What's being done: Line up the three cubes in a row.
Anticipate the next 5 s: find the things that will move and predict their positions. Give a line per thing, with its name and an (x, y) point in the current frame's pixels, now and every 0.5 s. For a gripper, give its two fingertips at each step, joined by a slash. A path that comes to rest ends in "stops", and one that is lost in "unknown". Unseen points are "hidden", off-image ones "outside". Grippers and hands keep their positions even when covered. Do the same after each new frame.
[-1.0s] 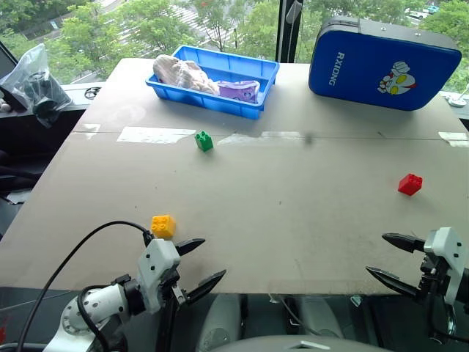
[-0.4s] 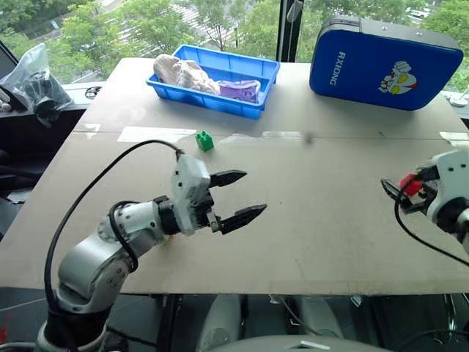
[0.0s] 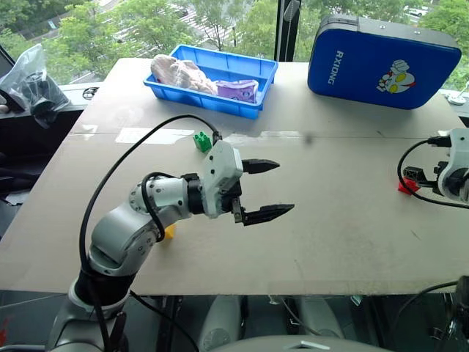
red toy block: (410, 184) (410, 184) (407, 179) (325, 187) (308, 193) stops
green toy block: (203, 142) (203, 142) (203, 142) (203, 142) (203, 142) (203, 142) (203, 142) (204, 141) (212, 145) (232, 160) (260, 188)
left gripper: (280, 165)/(295, 205) (281, 172)/(295, 212) (273, 167)/(289, 206) (243, 179)/(259, 218) (234, 188)/(250, 225) (231, 191)/(248, 228) (194, 147)/(221, 162) (182, 130)/(209, 137) (205, 139)/(223, 151) (233, 156)/(238, 169) (262, 181)/(264, 197)
right gripper: (432, 167)/(404, 172) (421, 170)/(396, 175) (407, 171)/(397, 180) (324, 178)/(321, 194) (307, 183)/(307, 201) (301, 179)/(306, 208) (318, 166)/(314, 205) (336, 167)/(315, 208) (345, 173)/(319, 214) (355, 183)/(329, 225) (363, 203)/(342, 247)

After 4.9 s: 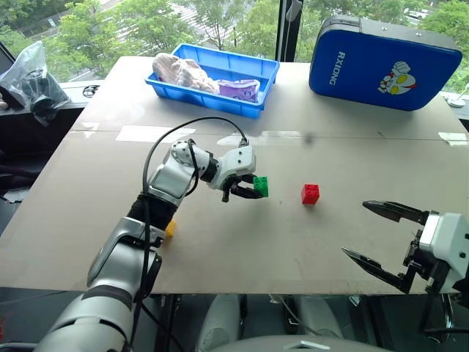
yellow toy block: (163, 226) (163, 226) (163, 226) (163, 226) (163, 226) (163, 226) (163, 225) (180, 207) (200, 185) (206, 189) (210, 194)
left gripper: (262, 180)/(265, 196) (260, 186)/(261, 202) (253, 181)/(254, 207) (179, 181)/(198, 197) (145, 213)/(179, 217) (147, 220)/(187, 221) (151, 220)/(179, 219) (173, 201)/(190, 206) (201, 178)/(208, 191) (209, 181)/(212, 197) (214, 184)/(215, 201)
right gripper: (362, 203)/(341, 247) (365, 205)/(344, 249) (365, 205)/(343, 248) (345, 201)/(329, 246) (333, 201)/(323, 247) (329, 200)/(324, 250) (324, 198)/(323, 254) (323, 200)/(321, 255) (323, 202)/(317, 256) stops

